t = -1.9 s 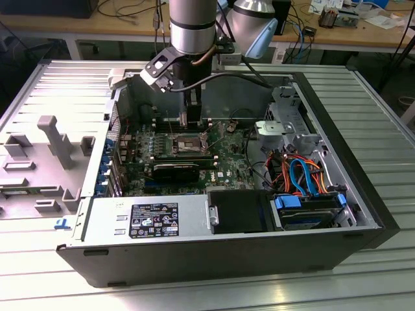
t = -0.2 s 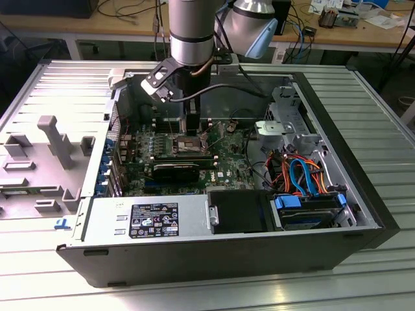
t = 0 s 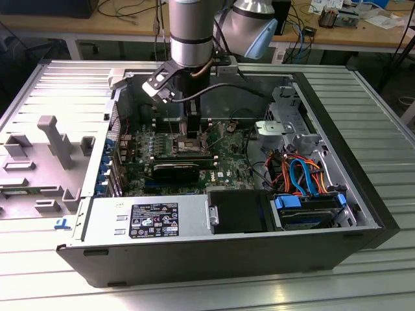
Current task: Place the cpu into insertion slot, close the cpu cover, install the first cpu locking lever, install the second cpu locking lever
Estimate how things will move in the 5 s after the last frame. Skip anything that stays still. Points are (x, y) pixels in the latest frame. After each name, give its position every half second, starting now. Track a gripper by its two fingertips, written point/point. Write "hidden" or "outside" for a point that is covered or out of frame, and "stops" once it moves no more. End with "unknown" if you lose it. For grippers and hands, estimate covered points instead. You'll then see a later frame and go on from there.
silver CPU chip: (188, 132) (187, 141) stops
gripper: (191, 135)/(190, 122) (189, 147)/(188, 135) (189, 149)/(188, 136) stops

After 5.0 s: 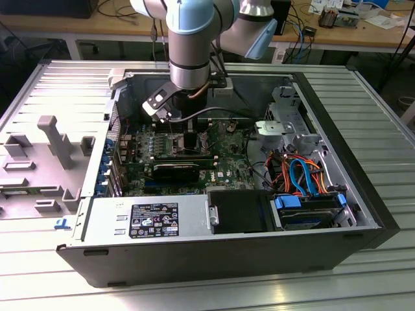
gripper: (189, 151)/(189, 137) (190, 151)/(189, 136) (190, 151)/(189, 137) (190, 149)/(189, 134) (190, 144)/(189, 129) (190, 142)/(190, 134) (191, 139)/(191, 138) (191, 137)/(191, 137) (191, 136)/(191, 136) stops

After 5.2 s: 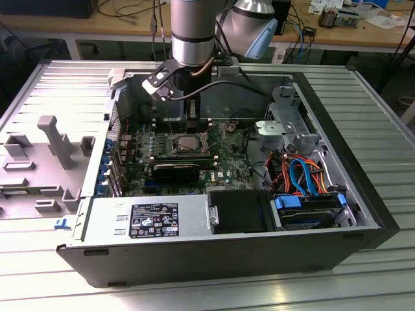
gripper: (191, 132)/(191, 132) (191, 130)/(191, 130) (191, 128)/(191, 127) (191, 127)/(191, 127) (191, 127)/(191, 127) (191, 127)/(191, 127) (194, 127)/(194, 127) (197, 127)/(197, 127) (202, 127)/(202, 127) (206, 127)/(206, 127) (212, 127)/(212, 127)

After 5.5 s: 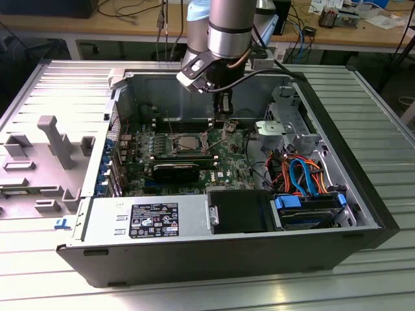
gripper: (218, 127)/(218, 127) (221, 127)/(221, 127) (224, 127)/(224, 127) (227, 127)/(227, 127) (231, 127)/(231, 127) (233, 128)/(233, 128) (233, 129)/(233, 129) (233, 130)/(233, 130) (230, 130)/(230, 130) stops

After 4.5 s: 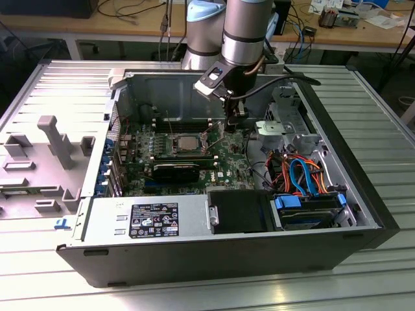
metal CPU cover frame: (214, 135) (213, 135) (213, 134) (212, 134) (211, 133) (210, 133) (209, 133) (208, 132) stops
gripper: (229, 130)/(229, 130) (228, 130)/(228, 130) (227, 130)/(227, 130) (227, 130)/(227, 130) (226, 130)/(225, 130) (223, 130)/(222, 130) (219, 130)/(219, 130) (216, 130)/(216, 130) stops

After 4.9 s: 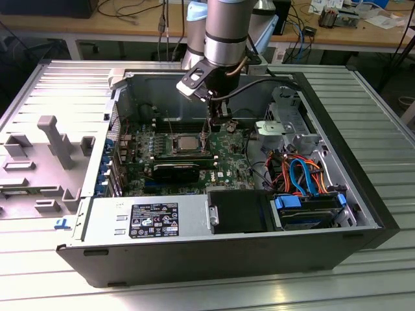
metal CPU cover frame: (206, 132) (204, 132) (203, 132) (203, 132) (196, 137) (190, 142) stops
gripper: (215, 130)/(215, 130) (211, 131)/(211, 130) (210, 131)/(210, 131) (210, 131)/(210, 131) (206, 131)/(206, 131) (203, 131)/(203, 131) (199, 131)/(199, 131) (194, 133)/(194, 133) (187, 136)/(187, 136) (183, 139)/(183, 139) (183, 141)/(183, 141)

